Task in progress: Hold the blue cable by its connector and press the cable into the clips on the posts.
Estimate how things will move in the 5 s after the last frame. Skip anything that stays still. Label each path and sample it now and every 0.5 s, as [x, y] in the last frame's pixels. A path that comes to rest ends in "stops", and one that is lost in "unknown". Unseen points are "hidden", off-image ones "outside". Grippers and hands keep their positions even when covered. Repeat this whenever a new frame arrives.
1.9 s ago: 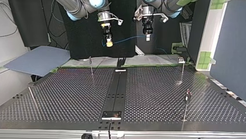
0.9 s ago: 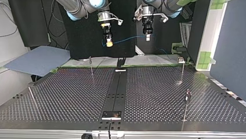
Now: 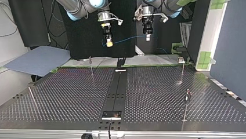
blue cable: [137, 37] [137, 37] [137, 37] [137, 37] [137, 36] [137, 36] [137, 35] [138, 34] [139, 33] [140, 35] [141, 42]
robot's left gripper: [148, 40] [148, 40] [148, 40] [148, 40] [148, 40] [148, 40] [147, 38] [147, 38] [147, 38] [148, 40] [154, 46]
robot's right gripper: [110, 44] [110, 44] [110, 44] [110, 44] [110, 44] [110, 44] [110, 44] [113, 40] [114, 36] [115, 38] [119, 48]

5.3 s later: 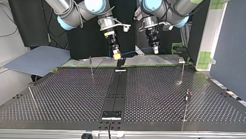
blue cable: [141, 49] [146, 58] [155, 64] [161, 68] [165, 74] [171, 80] [175, 85] [175, 85] [175, 87] [175, 88] [173, 94]
robot's left gripper: [156, 52] [166, 62] [182, 73] [189, 74] [189, 76] [198, 85] [203, 92] [203, 94] [204, 97] [204, 101] [204, 106]
robot's right gripper: [118, 56] [119, 64] [123, 69] [127, 76] [128, 87] [140, 90] [138, 91] [138, 89] [138, 92] [138, 91] [131, 95]

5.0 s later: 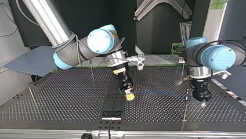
robot's left gripper: [204, 106] [203, 109] [202, 110] [201, 103] [195, 87] [195, 85] [197, 85] [194, 86] [194, 86] [192, 86] [178, 90]

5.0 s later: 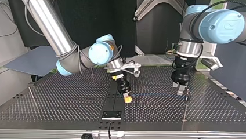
blue cable: [173, 95] [172, 97] [172, 96] [172, 96] [172, 96] [172, 96] [172, 96] [171, 92] [168, 85] [165, 81] [163, 78]
robot's left gripper: [178, 90] [168, 90] [174, 95] [174, 98] [174, 100] [177, 102] [176, 103] [172, 99] [157, 89] [143, 73] [142, 67]
robot's right gripper: [129, 97] [126, 98] [126, 98] [127, 98] [126, 98] [126, 98] [126, 98] [125, 96] [116, 88] [111, 81] [110, 75]

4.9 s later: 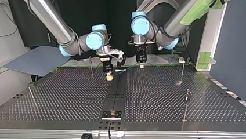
blue cable: [163, 78] [162, 77] [161, 75] [159, 74] [156, 73] [154, 72] [153, 70] [152, 70] [150, 70] [149, 71] [148, 72]
robot's left gripper: [142, 67] [139, 65] [137, 62] [135, 61] [131, 59] [124, 55] [116, 51] [112, 52] [107, 52] [102, 56] [101, 58]
robot's right gripper: [110, 76] [109, 69] [105, 60] [101, 51] [93, 47] [87, 42] [85, 44] [77, 50] [71, 54] [70, 55] [68, 57]

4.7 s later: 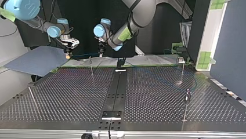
blue cable: [148, 72] [148, 72] [147, 71] [147, 71] [147, 70] [147, 69] [147, 69] [146, 72] [146, 70] [145, 73] [146, 66]
robot's left gripper: [101, 57] [101, 57] [102, 59] [102, 59] [100, 58] [99, 60] [101, 63] [104, 66] [106, 65] [103, 65] [98, 64]
robot's right gripper: [70, 56] [68, 58] [67, 59] [66, 60] [65, 61] [65, 62] [66, 62] [65, 63] [64, 66] stops

